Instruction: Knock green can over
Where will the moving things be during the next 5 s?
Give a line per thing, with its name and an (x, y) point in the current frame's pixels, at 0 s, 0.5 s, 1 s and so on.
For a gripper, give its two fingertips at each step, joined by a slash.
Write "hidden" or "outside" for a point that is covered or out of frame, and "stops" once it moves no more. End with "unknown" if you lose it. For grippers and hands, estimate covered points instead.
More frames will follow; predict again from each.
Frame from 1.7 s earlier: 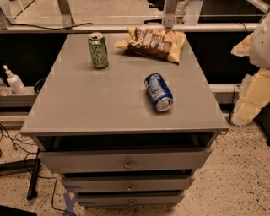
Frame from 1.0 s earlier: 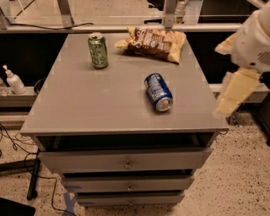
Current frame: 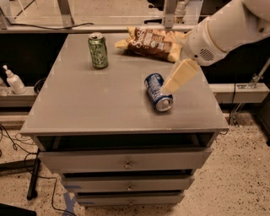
robot gripper: (163, 92)/(177, 40) (154, 89)/(171, 40) (133, 82)/(154, 41) (110, 73)/(133, 41) (96, 66)/(117, 42) (92, 62)/(113, 36) (90, 59)/(110, 33) (90, 59)/(107, 31) (92, 62)/(105, 33) (90, 62)/(99, 31) (88, 61)/(92, 29)

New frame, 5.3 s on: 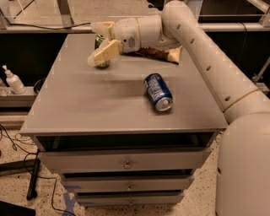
green can: (103, 49) (97, 50) (100, 49) (98, 51) (99, 50) (92, 54) (86, 58) (69, 68) stops
robot gripper: (89, 62)/(92, 27) (91, 67)/(95, 31) (95, 72)/(105, 37) (98, 71)/(114, 41) (91, 67)/(108, 39) (85, 69)/(102, 39) (80, 71)/(96, 40) (73, 81)/(86, 48) (76, 83)/(91, 48) (88, 79)/(105, 43) (111, 70)/(130, 35)

